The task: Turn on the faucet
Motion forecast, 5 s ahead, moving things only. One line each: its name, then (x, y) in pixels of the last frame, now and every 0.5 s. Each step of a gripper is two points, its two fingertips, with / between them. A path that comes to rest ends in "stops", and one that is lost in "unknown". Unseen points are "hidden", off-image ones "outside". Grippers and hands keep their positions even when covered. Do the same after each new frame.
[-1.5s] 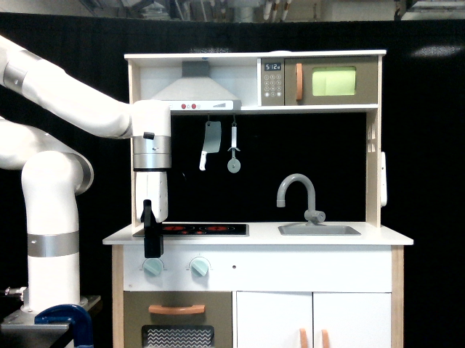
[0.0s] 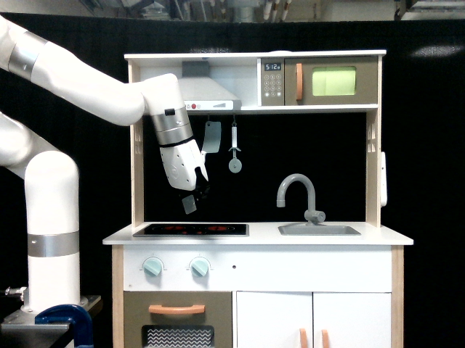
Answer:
gray curved faucet: (301, 199) (301, 199) (301, 199) (301, 199) (301, 199) (301, 199) (301, 199) (301, 199) (306, 199) (311, 199) hidden
gripper: (189, 211)/(211, 216) (199, 201)/(233, 207) (198, 199)/(233, 200) (197, 195)/(231, 194) (202, 195)/(235, 194) (218, 195)/(250, 194) (233, 195)/(263, 194) (245, 198)/(275, 197) (253, 200)/(284, 199) (268, 201)/(299, 201) (284, 200)/(315, 199)

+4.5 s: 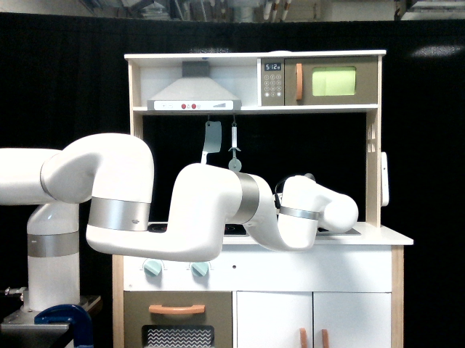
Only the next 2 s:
gripper: (268, 201)/(299, 201) (284, 200)/(315, 199) (283, 200)/(314, 199) (263, 194)/(297, 193) (236, 195)/(273, 194)

